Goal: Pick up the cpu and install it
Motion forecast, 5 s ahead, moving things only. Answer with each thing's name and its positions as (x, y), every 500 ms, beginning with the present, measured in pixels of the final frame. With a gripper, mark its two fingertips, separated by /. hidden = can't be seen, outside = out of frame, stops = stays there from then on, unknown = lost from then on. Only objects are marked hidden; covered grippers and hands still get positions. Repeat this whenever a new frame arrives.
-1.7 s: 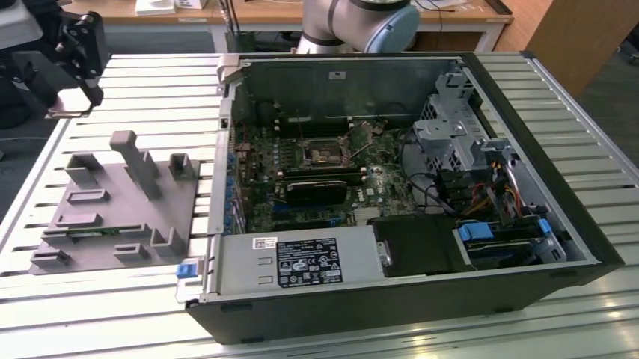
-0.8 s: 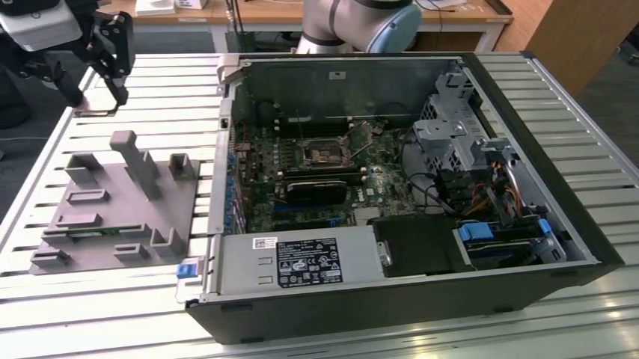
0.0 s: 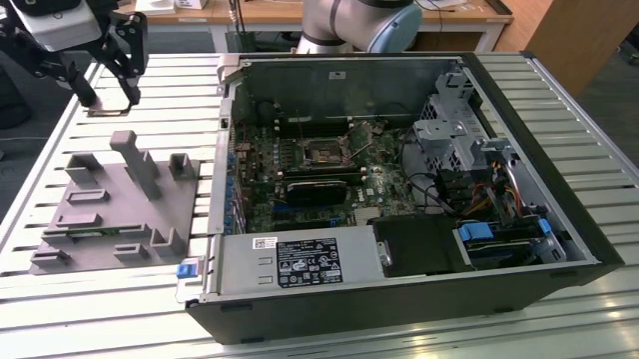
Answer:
silver CPU: (110, 102) (115, 102) (121, 102) (128, 102) (132, 102) (136, 102) (141, 102) (145, 101) (150, 101) (154, 101) (158, 101)
gripper: (136, 117)/(97, 119) (142, 117)/(104, 119) (148, 117)/(110, 119) (154, 117)/(115, 119) (158, 116)/(120, 119) (163, 116)/(125, 118) (167, 116)/(129, 118) (171, 116)/(133, 118) (175, 116)/(137, 118) (178, 116)/(141, 118) (183, 116)/(145, 118)

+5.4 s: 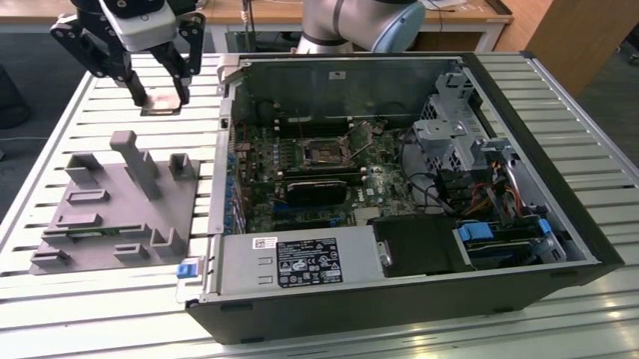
silver CPU: (161, 101) (165, 101) (168, 101) (171, 101) (176, 101) (179, 101) (183, 100) (186, 100) (189, 100) (194, 100) (200, 99)
gripper: (186, 115)/(148, 118) (189, 115)/(152, 117) (193, 115)/(155, 117) (196, 115)/(159, 117) (200, 115)/(163, 117) (203, 115)/(166, 117) (206, 115)/(169, 117) (209, 114)/(172, 116) (212, 114)/(176, 116) (216, 114)/(179, 116) (222, 114)/(185, 116)

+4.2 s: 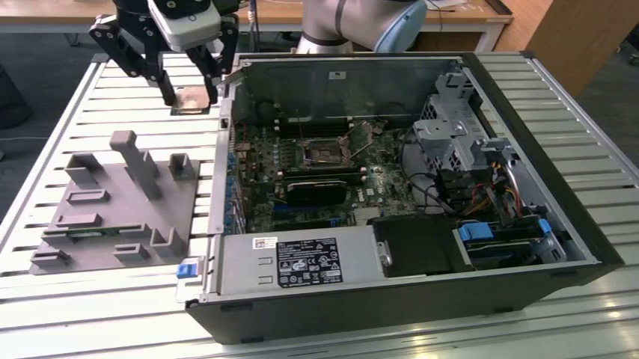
silver CPU: (191, 100) (196, 99) (202, 99) (208, 99) (213, 99) (217, 99) (221, 99) (225, 99) (229, 99) (234, 99) (240, 99)
gripper: (214, 114)/(177, 116) (218, 114)/(182, 116) (224, 114)/(188, 116) (230, 113)/(194, 115) (235, 113)/(198, 115) (239, 113)/(203, 115) (242, 113)/(206, 115) (246, 112)/(211, 114) (251, 112)/(215, 114) (254, 112)/(218, 114) (260, 112)/(224, 114)

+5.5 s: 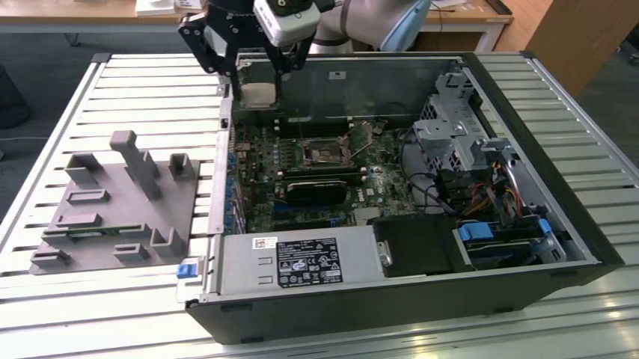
silver CPU: (258, 96) (266, 93) (273, 90) (278, 89) (283, 88) (288, 87) (297, 85) (307, 83) (318, 81) (323, 80) (326, 80)
gripper: (276, 109)/(241, 111) (285, 104)/(251, 106) (291, 102)/(257, 103) (295, 100)/(262, 102) (299, 99)/(266, 101) (305, 98)/(272, 100) (313, 95)/(281, 97) (322, 93)/(290, 94) (331, 90)/(300, 92) (339, 89)/(308, 91) (341, 89)/(310, 90)

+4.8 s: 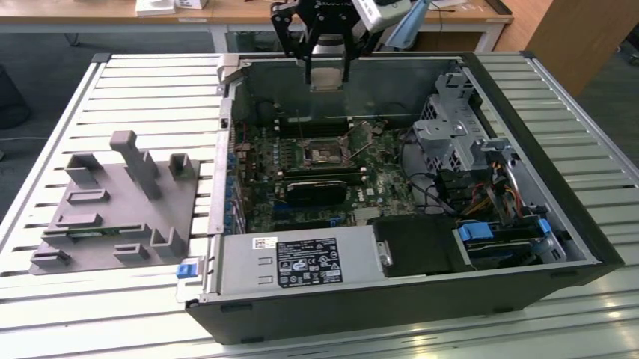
gripper: (340, 89)/(310, 90) (341, 89)/(310, 90) (342, 91)/(311, 90) (343, 93)/(312, 91) (343, 95)/(313, 92) (344, 97)/(314, 92) stops

